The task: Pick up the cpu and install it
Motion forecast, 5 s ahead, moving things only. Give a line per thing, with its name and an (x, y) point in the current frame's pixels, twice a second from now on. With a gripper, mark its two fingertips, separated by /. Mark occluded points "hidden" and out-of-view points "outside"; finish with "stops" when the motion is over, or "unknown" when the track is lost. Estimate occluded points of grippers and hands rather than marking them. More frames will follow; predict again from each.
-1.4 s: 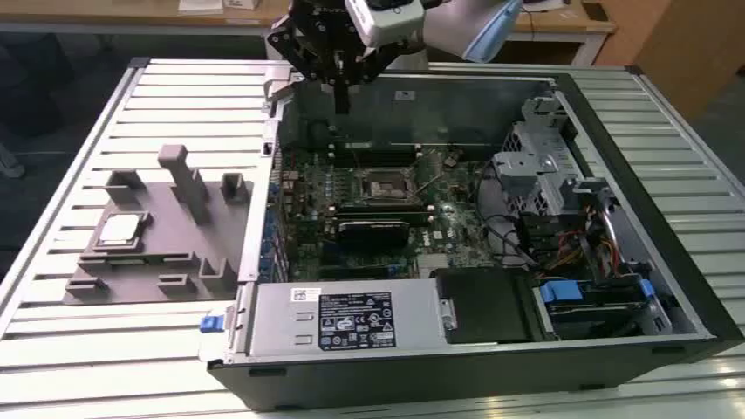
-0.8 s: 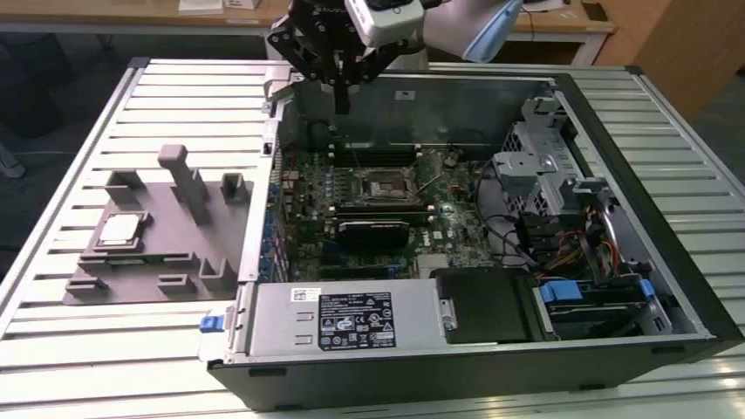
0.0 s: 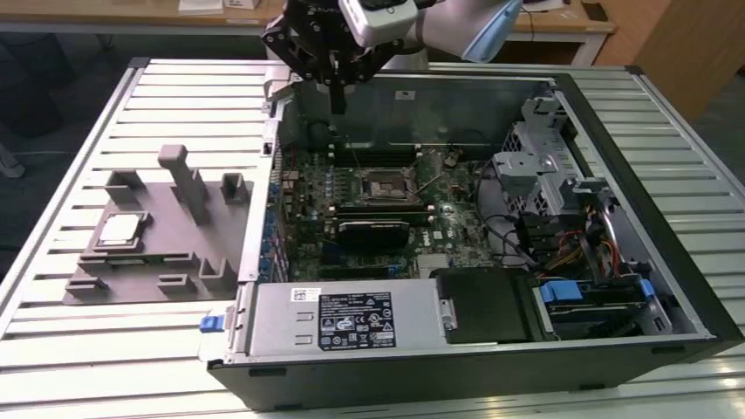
gripper: (339, 109)/(339, 109) (338, 109)/(337, 109) (336, 109)/(335, 109) (333, 109)/(332, 109) (329, 109)/(329, 109) (326, 109)/(325, 109) (322, 109)/(321, 109) (319, 109)/(318, 109) (315, 109)/(315, 109) (312, 109)/(311, 109) (308, 109)/(308, 109)

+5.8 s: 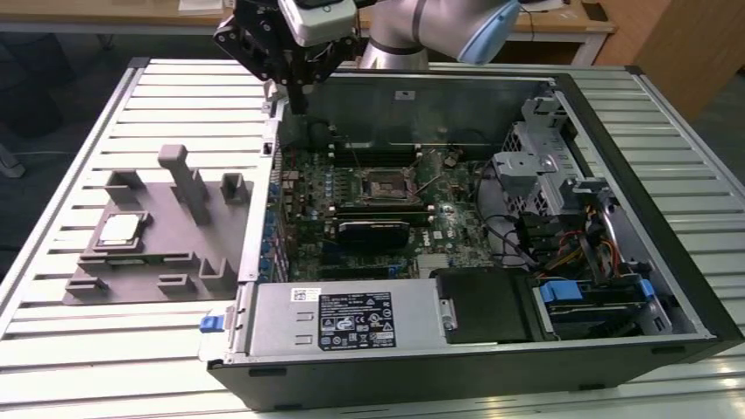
gripper: (300, 109)/(299, 109) (295, 109)/(294, 109) (289, 109)/(289, 109) (283, 109)/(282, 109) (277, 109)/(276, 109) (272, 110)/(271, 110) (267, 110)/(266, 110) (261, 110)/(260, 110) (255, 110)/(254, 110) (249, 110)/(248, 110) (239, 111)/(238, 111)

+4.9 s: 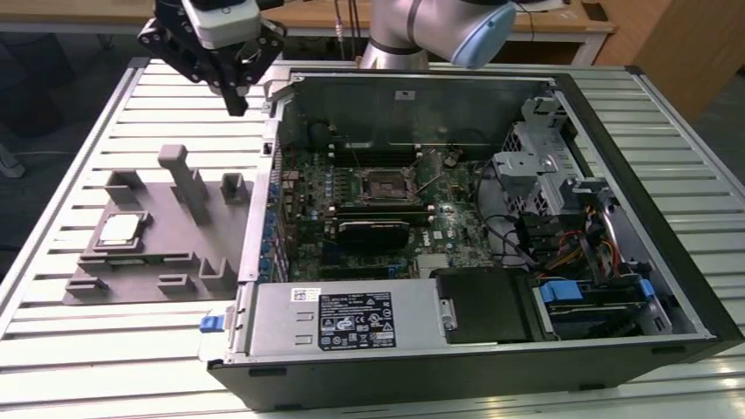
gripper: (241, 111)/(240, 111) (232, 112)/(231, 112) (225, 113)/(225, 113) (220, 113)/(219, 113) (214, 113)/(214, 113) (209, 113)/(209, 113) (204, 114)/(203, 114) (199, 115)/(199, 115) (196, 116)/(195, 116) (192, 116)/(192, 116) (189, 118)/(188, 118)

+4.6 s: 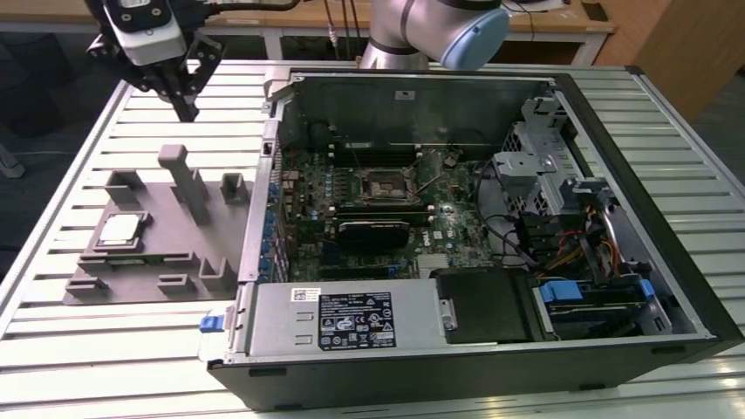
gripper: (192, 117)/(191, 117) (188, 118)/(187, 118) (182, 120)/(181, 120) (176, 122)/(176, 122) (171, 125)/(171, 124) (165, 126)/(165, 126) (159, 128)/(158, 128) (152, 130)/(152, 130) (145, 133)/(144, 133) (137, 135)/(136, 135) (131, 140)/(131, 140)

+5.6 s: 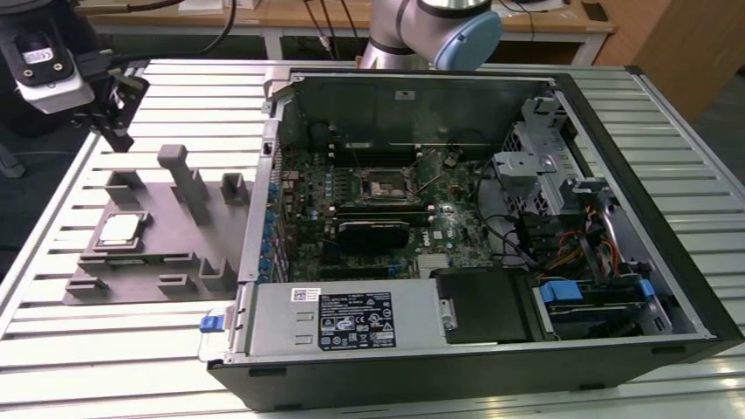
gripper: (127, 147)/(126, 147) (124, 152)/(124, 152) (123, 155)/(123, 155) (123, 156)/(123, 156) (122, 156)/(121, 156) (119, 158)/(119, 158) (117, 160)/(117, 160) (115, 162)/(114, 162) (113, 166)/(113, 166) (113, 171)/(112, 171) (112, 176)/(112, 176)

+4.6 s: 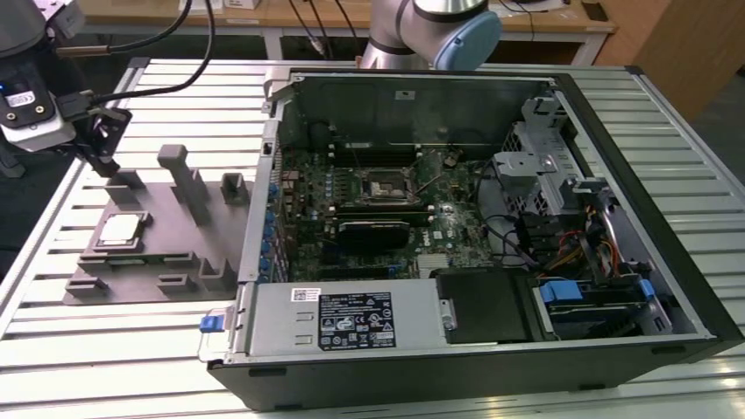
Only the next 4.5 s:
gripper: (113, 172)/(112, 172) (112, 176)/(111, 176) (111, 181)/(110, 181) (110, 185)/(109, 185) (109, 190)/(109, 190) (108, 195)/(108, 195) (108, 201)/(108, 201) (108, 207)/(108, 207) (110, 212)/(109, 212) (113, 215)/(112, 215)

